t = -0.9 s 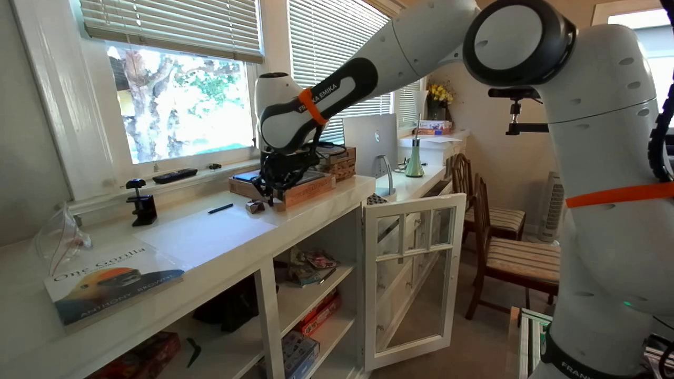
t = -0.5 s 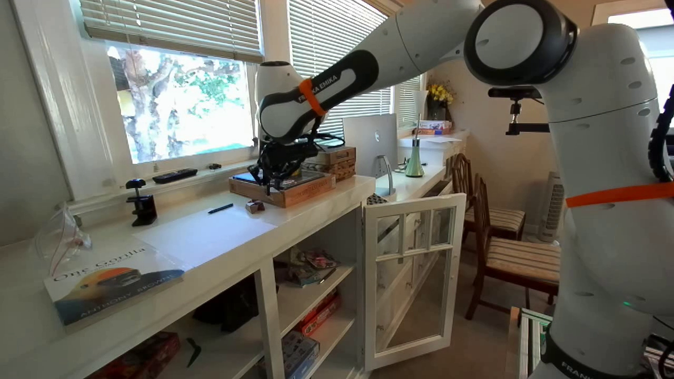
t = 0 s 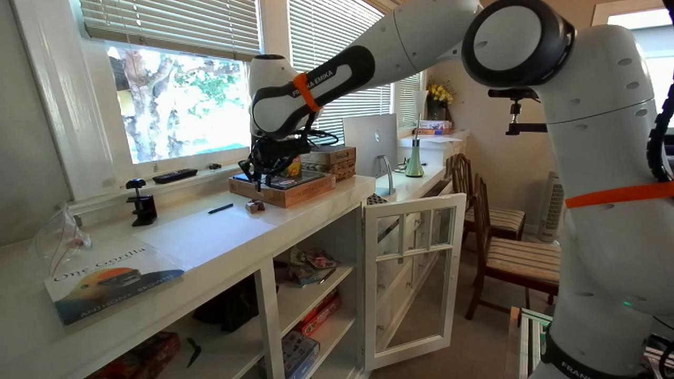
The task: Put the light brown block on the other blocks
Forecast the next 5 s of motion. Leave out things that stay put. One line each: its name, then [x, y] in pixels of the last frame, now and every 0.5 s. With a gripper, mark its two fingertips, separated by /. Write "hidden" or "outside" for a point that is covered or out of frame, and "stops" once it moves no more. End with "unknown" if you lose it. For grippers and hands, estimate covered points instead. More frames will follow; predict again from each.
light brown block: [265, 193] [260, 196] [257, 198] [254, 200] stops
gripper: [268, 188]/[259, 190] [262, 192]/[254, 194] [259, 195]/[251, 197] [256, 198]/[248, 200] [255, 197]/[247, 199] [255, 197]/[247, 199] [261, 196]/[243, 200] [266, 192]/[238, 199] [269, 183]/[241, 188] [281, 164]/[254, 167] [300, 163]/[273, 167]

